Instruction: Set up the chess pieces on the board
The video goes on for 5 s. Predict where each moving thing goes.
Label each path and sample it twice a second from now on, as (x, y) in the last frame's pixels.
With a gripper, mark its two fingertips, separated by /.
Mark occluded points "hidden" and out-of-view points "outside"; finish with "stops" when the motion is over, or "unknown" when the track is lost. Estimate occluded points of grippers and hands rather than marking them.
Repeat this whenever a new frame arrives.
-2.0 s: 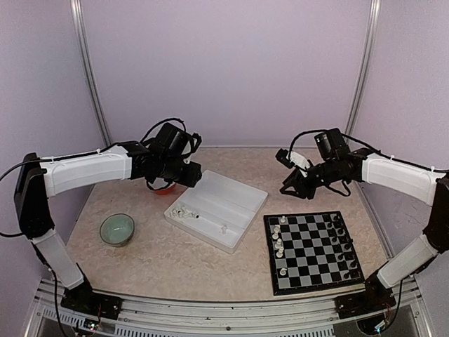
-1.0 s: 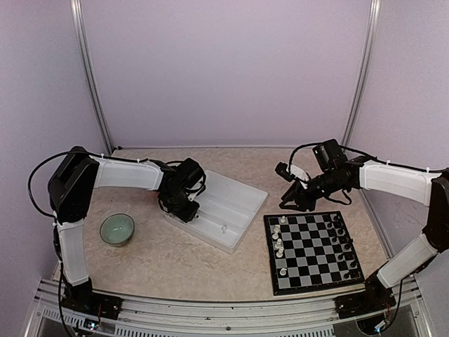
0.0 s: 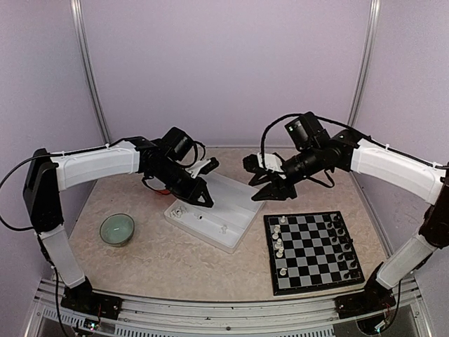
white chess rook: hidden hidden hidden (237, 188) (246, 182) (251, 177) (253, 176) (258, 174) hidden hidden hidden
robot's left gripper: (209, 205)/(211, 205) (221, 212)/(222, 212) (225, 216)/(226, 216) (213, 202)/(217, 202) (216, 162)/(223, 166) (241, 171)/(249, 178) (250, 174)/(254, 178) (255, 172)/(257, 174) (266, 184)/(268, 185) (268, 209)/(270, 211) (271, 219)/(273, 221)
robot's right gripper: (253, 199)/(251, 185) (235, 224)/(230, 208) (227, 218)/(224, 208) (233, 203)/(232, 198) (251, 189)/(250, 187) (252, 184)/(251, 182) (252, 185)/(251, 183) (261, 189)/(257, 181) (303, 209)/(308, 198) stops

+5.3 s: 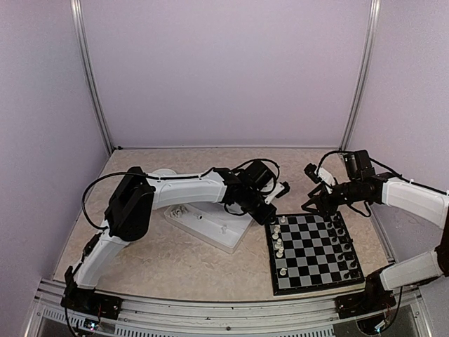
white chess rook: (198, 216) (198, 216) (198, 216) (198, 216) (198, 216) hidden hidden hidden hidden hidden (220, 206)
white chess pawn: (224, 229) (224, 229) (224, 229) (224, 229) (224, 229) (224, 229) (224, 229) (224, 229) (223, 229) (218, 233) (216, 236)
robot's left gripper: (272, 219)/(274, 221) (273, 219)/(275, 222) (272, 218)/(277, 223) (243, 191)/(250, 196) (189, 211)/(199, 212) (197, 211)/(205, 210) (192, 216)/(201, 215) (195, 217)/(203, 217) (198, 219)/(201, 220) (191, 223)/(193, 224) (216, 212)/(217, 213)
robot's right gripper: (303, 207)/(310, 196) (303, 208)/(309, 197) (302, 208)/(309, 197) (302, 208)/(309, 197) (302, 209)/(308, 197) (302, 209)/(308, 198) (302, 210)/(308, 199) (302, 210)/(307, 199) (301, 210)/(307, 200) (296, 203)/(300, 194) (257, 194)/(256, 192)

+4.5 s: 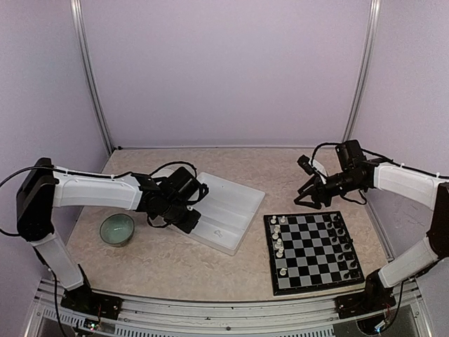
white chess rook: hidden (220, 206) (227, 208) (230, 209) (231, 210) (238, 212) (271, 225) (284, 251) hidden hidden (282, 280)
robot's left gripper: (192, 222)/(194, 223) (217, 212)/(218, 213) (226, 214)/(227, 217) (227, 215)/(228, 217) (228, 215)/(230, 217) (222, 213)/(225, 219) (193, 190)/(198, 194) (189, 185)/(194, 188) (186, 185)/(192, 188) (189, 189)/(194, 193) (189, 193)/(194, 196)
robot's right gripper: (295, 202)/(299, 193) (254, 194)/(253, 192) (235, 201)/(232, 203) (233, 205)/(232, 207) (231, 208)/(230, 209) (237, 209)/(237, 209) (272, 225)/(271, 222) (285, 254)/(284, 251) (282, 278)/(281, 276) (281, 280)/(279, 277) (281, 282)/(280, 280)

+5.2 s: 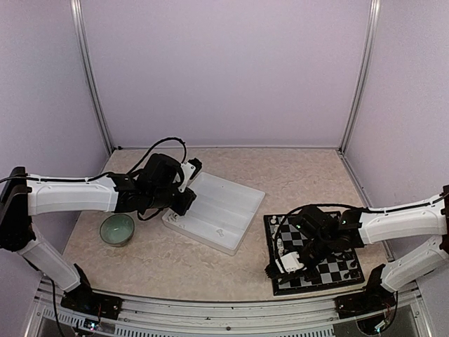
robot's left gripper: (190, 193)/(195, 197) (189, 194)/(195, 198) (189, 195)/(195, 198) (190, 195)/(195, 199) (190, 196)/(195, 200) (189, 194)/(195, 198) (192, 208)/(199, 211) (214, 222)/(219, 225) (215, 227)/(220, 230) (219, 230)/(224, 232) (220, 230)/(222, 230)
robot's right gripper: (280, 283)/(279, 280) (283, 287)/(280, 281) (283, 285)/(280, 278) (282, 283)/(281, 280) (284, 284)/(282, 279) (276, 267)/(273, 257) (259, 234)/(258, 225) (259, 217)/(259, 209) (259, 219)/(259, 211) stops

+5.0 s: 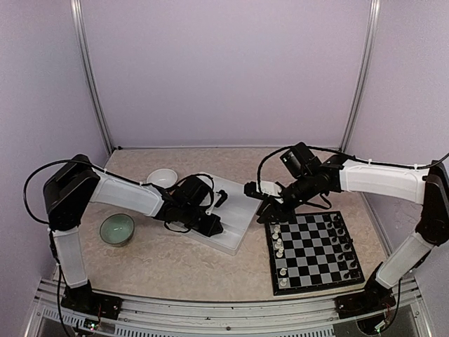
white chess pawn: hidden (215, 223) (222, 209) (222, 208) (224, 208) (244, 206) (260, 215) (276, 223) (286, 228) stops
robot's left gripper: (219, 230)/(221, 230) (211, 221)/(212, 221) (218, 209)/(219, 208) (218, 208)/(219, 207) (218, 208)/(219, 207) (202, 176)/(208, 176) (177, 168)/(185, 170) (171, 170)/(179, 171) (172, 171)/(180, 172) (173, 171)/(180, 173) (174, 178)/(182, 180)
robot's right gripper: (259, 222)/(258, 215) (238, 214)/(239, 207) (227, 214)/(228, 206) (223, 211)/(224, 203) (223, 210)/(223, 208) (248, 207)/(248, 205) (288, 217)/(288, 216) (291, 231)/(291, 230) (288, 228)/(288, 226) (287, 229)/(287, 225) (292, 220)/(292, 212)

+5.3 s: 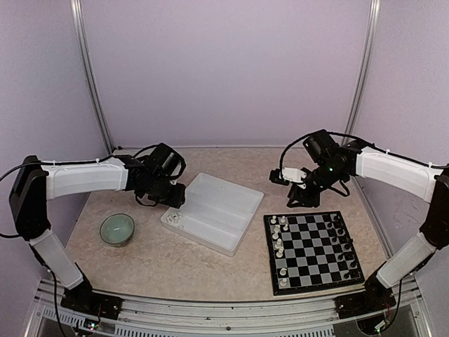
white chess pawn: (178, 214) hidden hidden hidden (192, 206) (190, 206) hidden hidden hidden (232, 189) (234, 190)
robot's left gripper: (174, 199)/(184, 201) (173, 220)/(183, 222) (184, 223)/(189, 224) (190, 209)/(194, 211) (178, 211)/(185, 212) (186, 197)/(195, 197) (185, 207)/(193, 208) (188, 206)/(192, 207) (221, 188)/(225, 191) (228, 192)/(231, 196) (229, 194)/(233, 197)
robot's right gripper: (288, 206)/(289, 198) (279, 210)/(280, 202) (277, 209)/(278, 201) (272, 201)/(273, 193) (261, 199)/(262, 193) (261, 199)/(262, 193) (262, 203)/(263, 197) (262, 198)/(264, 192) (250, 174)/(252, 169) (244, 185)/(243, 182) (236, 191)/(236, 190)

